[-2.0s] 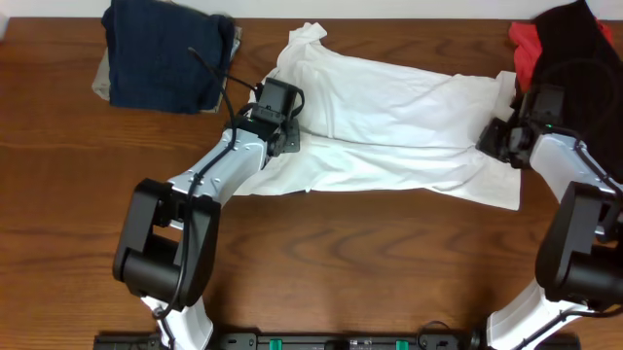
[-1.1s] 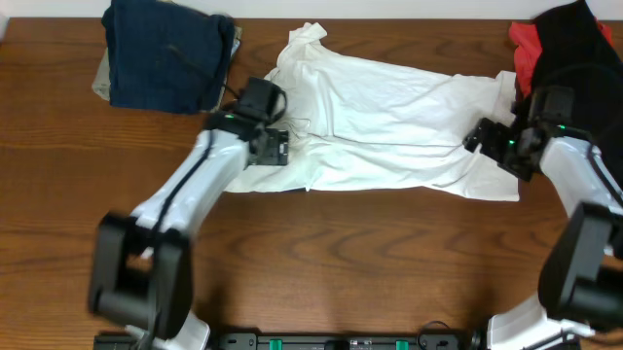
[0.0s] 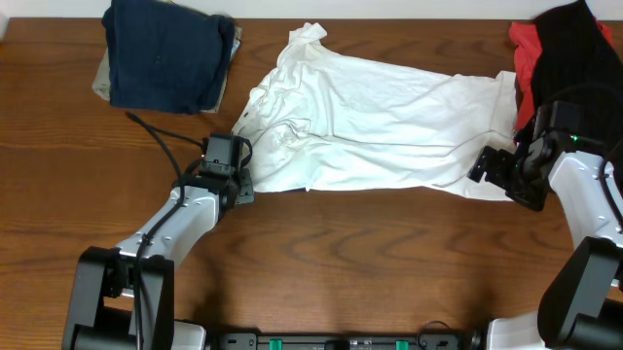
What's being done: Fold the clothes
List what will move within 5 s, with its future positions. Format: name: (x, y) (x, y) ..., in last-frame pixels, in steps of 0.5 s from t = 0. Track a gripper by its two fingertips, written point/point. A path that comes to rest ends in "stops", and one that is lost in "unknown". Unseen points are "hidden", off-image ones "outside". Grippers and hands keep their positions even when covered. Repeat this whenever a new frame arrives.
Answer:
white T-shirt with black print: (370, 126) (370, 126) (362, 135) (359, 139) (359, 152) (358, 175) stops
left gripper: (246, 194)/(247, 177) (248, 193)/(248, 182) (236, 205)/(236, 198) (230, 211)/(231, 206) (225, 223)/(226, 218) (220, 236)/(221, 229) (234, 206)/(232, 185) (256, 147)/(253, 114) (293, 93)/(292, 59) (300, 99)/(307, 64) (297, 98)/(307, 74)
right gripper: (471, 176)/(510, 197) (474, 178)/(510, 197) (484, 186)/(499, 196) (485, 192)/(490, 197) (496, 201)/(500, 206) (503, 220)/(519, 237) (510, 192)/(536, 212) (495, 151)/(529, 166) (481, 133)/(514, 143) stops

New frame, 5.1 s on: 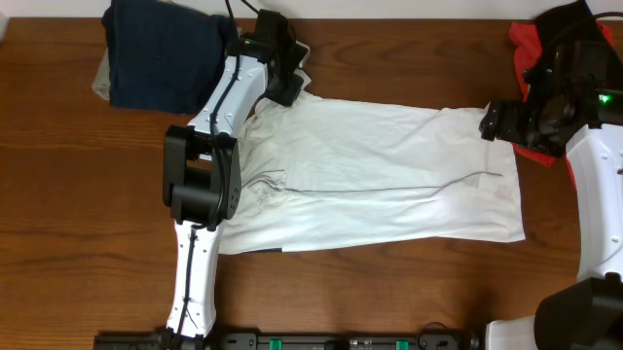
white T-shirt with black print: (358, 175) (358, 175) (358, 175) (358, 175) (358, 175) (358, 175) (359, 176) (360, 178) (365, 186) stops
left gripper: (296, 97)/(308, 76) (293, 93)/(301, 77) (291, 88)/(295, 81) (284, 89)/(288, 78) (275, 113)/(285, 83) (302, 116)/(310, 84) (305, 113)/(311, 88) (292, 104)/(296, 94) (280, 127)/(284, 122) (270, 142)/(274, 136) (267, 143)/(271, 136)
right gripper: (485, 134)/(515, 142) (488, 124)/(515, 133) (488, 124)/(515, 133) (488, 124)/(515, 133) (488, 124)/(515, 134) (482, 127)/(512, 137) (480, 128)/(510, 138) (480, 128)/(510, 138) (477, 119)/(507, 129) (472, 107)/(502, 118) (469, 108)/(499, 120)

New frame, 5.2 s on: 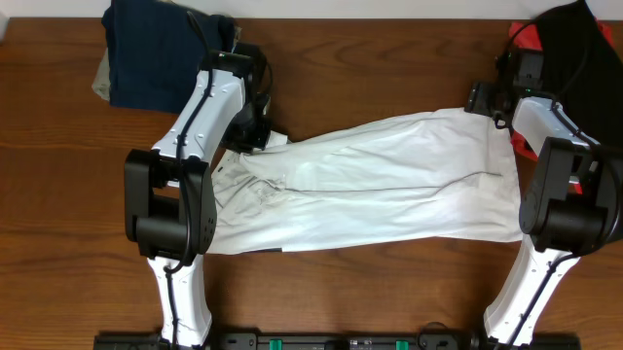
white T-shirt with black print: (367, 189) (367, 189) (364, 190) (353, 196) (348, 205) (346, 206) (346, 206) (346, 206) (345, 204) (336, 202) (313, 202)
left gripper: (266, 143)/(270, 136) (265, 143)/(269, 136) (262, 139)/(266, 132) (252, 133)/(254, 126) (239, 166)/(242, 152) (238, 198)/(243, 163) (238, 173)/(240, 137) (233, 143)/(231, 106) (217, 134)/(215, 98) (198, 128)/(194, 92) (200, 127)/(196, 92)
right gripper: (468, 109)/(498, 121) (479, 113)/(491, 118) (491, 115)/(496, 119) (511, 141)/(516, 145) (515, 163)/(524, 169) (500, 172)/(530, 187) (497, 193)/(531, 209) (503, 200)/(518, 210) (504, 184)/(509, 189) (463, 162)/(468, 166) (366, 158)/(371, 162)

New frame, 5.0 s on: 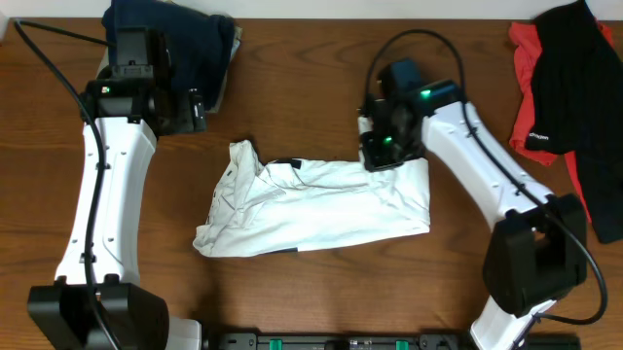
left gripper: (200, 127)/(196, 92) (201, 127)/(198, 93) (202, 128)/(199, 94) (203, 128)/(200, 94) (204, 128)/(201, 94) (204, 128)/(201, 94) (204, 128)/(201, 94) (211, 137)/(208, 103) (220, 148)/(217, 114) (227, 154)/(224, 121) (230, 158)/(231, 125)
right gripper: (366, 158)/(371, 162) (332, 172)/(337, 177) (331, 178)/(338, 186) (330, 183)/(339, 196) (329, 189)/(341, 205) (308, 205)/(324, 230) (284, 176)/(305, 219) (314, 150)/(337, 179) (357, 128)/(382, 135) (372, 120)/(398, 118) (380, 124)/(402, 122)

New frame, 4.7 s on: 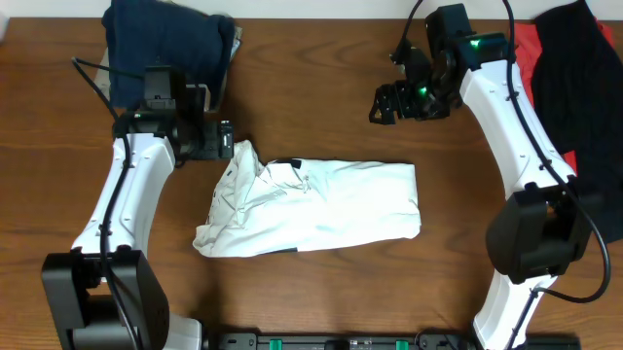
white T-shirt with black print: (307, 204) (307, 204) (307, 204) (307, 204) (307, 204) (304, 203) (275, 197) (291, 199) (322, 198) (331, 195) (332, 194)
left gripper: (228, 156)/(226, 122) (232, 160)/(234, 127) (244, 174)/(243, 142) (242, 195)/(243, 165) (238, 199)/(239, 183) (233, 197)/(235, 189) (211, 179)/(213, 172) (264, 181)/(267, 175) (320, 178)/(323, 173) (370, 199)/(374, 194) (375, 179)/(386, 155)
right gripper: (372, 121)/(397, 119) (386, 126)/(406, 123) (387, 127)/(407, 124) (387, 127)/(407, 124) (387, 127)/(407, 124) (390, 128)/(408, 126) (390, 128)/(409, 126) (400, 122)/(420, 121) (414, 118)/(436, 118) (421, 116)/(442, 117) (423, 114)/(446, 116)

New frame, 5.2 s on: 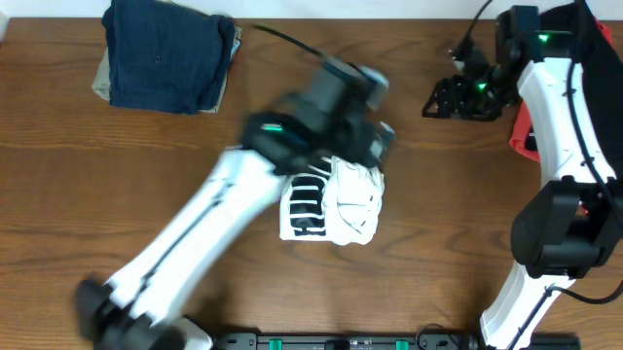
white T-shirt with black print: (332, 194) (332, 194) (332, 194) (342, 193) (350, 193) (346, 191) (339, 189) (304, 160) (276, 134) stops
left gripper: (373, 165)/(387, 133) (263, 136)/(263, 96) (249, 142)/(248, 101) (249, 142)/(248, 101) (269, 152)/(272, 115) (301, 172)/(293, 140) (337, 194)/(313, 167) (323, 174)/(291, 144) (320, 150)/(287, 110) (342, 150)/(321, 122) (333, 147)/(313, 122)
right gripper: (424, 114)/(448, 116) (349, 153)/(373, 151) (329, 183)/(343, 183) (375, 170)/(381, 173) (393, 152)/(408, 153) (416, 138)/(435, 139) (441, 125)/(461, 127) (451, 120)/(471, 122) stops

